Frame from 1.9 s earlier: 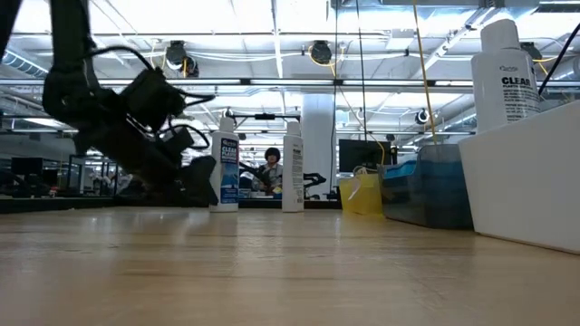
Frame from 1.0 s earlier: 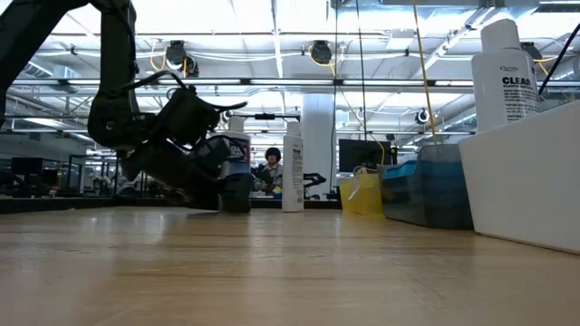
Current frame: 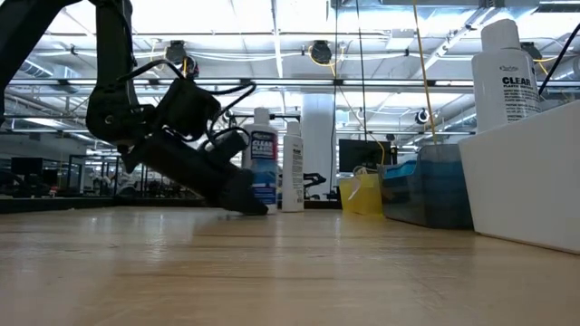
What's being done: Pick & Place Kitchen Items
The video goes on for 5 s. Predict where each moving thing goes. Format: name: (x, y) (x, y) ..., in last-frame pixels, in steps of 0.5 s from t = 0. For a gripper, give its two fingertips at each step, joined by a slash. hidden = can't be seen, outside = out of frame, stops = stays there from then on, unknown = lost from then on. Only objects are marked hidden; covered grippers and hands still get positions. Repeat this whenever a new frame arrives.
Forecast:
white bottle with blue label: (260, 164) (270, 161) (271, 160) (272, 159) stops
robot's left gripper: (248, 226)/(255, 228) (260, 232)/(263, 236) (263, 229)/(266, 232) stops

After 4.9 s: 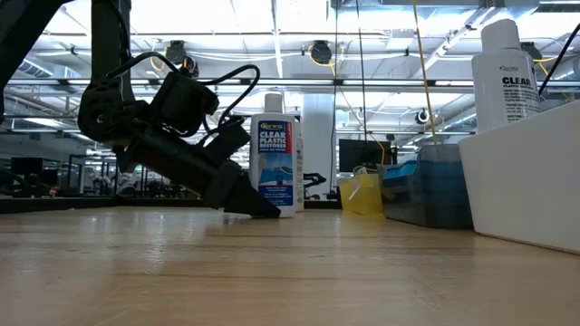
white bottle with blue label: (273, 158) (285, 157) (297, 155) (329, 151) (329, 151) (388, 105) (448, 59) (507, 13) hidden (578, 86) (567, 103)
robot's left gripper: (266, 230)/(267, 232) (266, 230)/(267, 232) (286, 227)/(286, 229) (314, 222)/(315, 225) (314, 222)/(315, 225) (315, 220)/(316, 223) (317, 222)/(321, 217) (317, 219)/(323, 217) stops
robot's right gripper: outside outside (402, 21)/(390, 37) (361, 53)/(351, 73) (333, 89)/(331, 102) (333, 87)/(331, 91) (364, 2)/(358, 9) outside outside outside outside/(517, 44)

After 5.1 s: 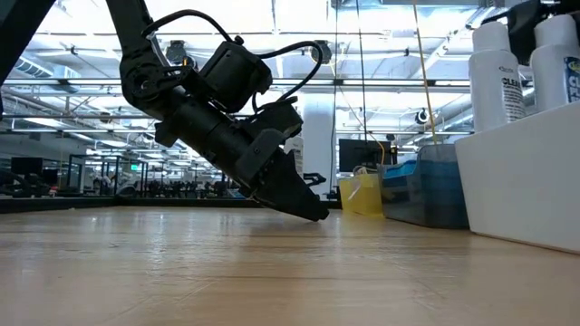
white bottle with black text: (293, 169) (293, 169) (293, 169) (298, 169) (302, 169) (302, 169) (304, 163) (306, 149) (318, 136) (337, 125) (343, 119)
robot's left gripper: (319, 216)/(325, 213) (303, 168)/(316, 164) (271, 178)/(288, 175) (288, 190)/(307, 190) (300, 172)/(320, 171) (299, 183)/(306, 183) (306, 179)/(309, 180) (312, 150)/(315, 149) (315, 159)/(317, 158) (330, 148)/(331, 147) (336, 142)/(337, 140)
robot's right gripper: outside/(517, 39) outside outside outside outside outside outside outside outside outside outside

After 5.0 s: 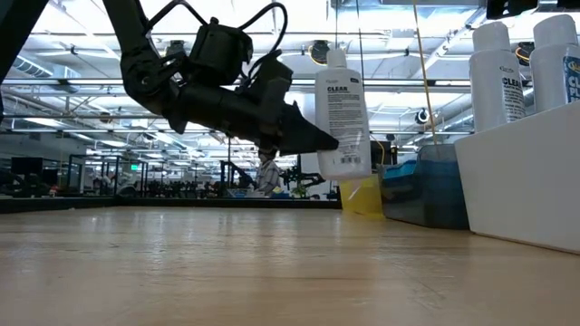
white bottle with black text: (343, 119) (348, 110) (348, 110) (347, 110) (352, 109) (366, 106) (379, 103) (391, 91) (400, 66) (410, 41) (543, 47)
robot's left gripper: (336, 142)/(337, 140) (338, 135)/(338, 133) (338, 136)/(338, 134) (338, 136)/(338, 134) (338, 136)/(338, 134) (342, 142)/(342, 140) (371, 127)/(373, 126) (371, 127)/(373, 126) (371, 127)/(373, 125) (369, 134)/(371, 113) (362, 148)/(366, 130)
robot's right gripper: outside outside outside outside outside outside outside (392, 28)/(383, 47) (390, 24)/(385, 32) outside outside

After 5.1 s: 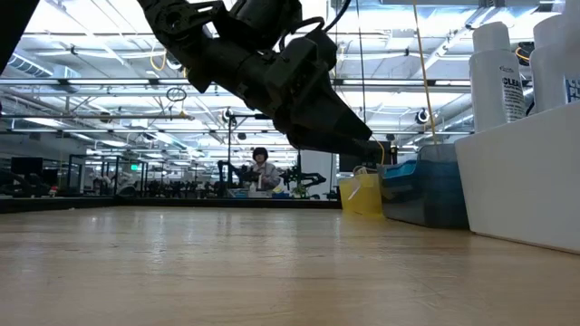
robot's left gripper: (361, 148)/(367, 132) (362, 147)/(367, 131) (361, 147)/(367, 131) (360, 148)/(366, 133) (277, 51)/(271, 33) (219, 112)/(215, 100) (204, 114)/(192, 100) (186, 115)/(173, 98) (167, 115)/(147, 97) (163, 108)/(141, 91) (163, 101)/(139, 83)
robot's right gripper: outside outside outside outside outside outside/(490, 16) (509, 10)/(480, 32) (507, 19)/(479, 41) (494, 43)/(468, 65) (479, 77)/(460, 87) (467, 100)/(449, 111)

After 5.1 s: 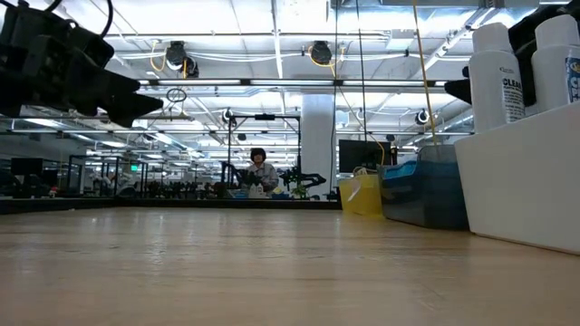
robot's left gripper: (163, 102)/(139, 84) (160, 108)/(137, 87) (159, 122)/(155, 109) stops

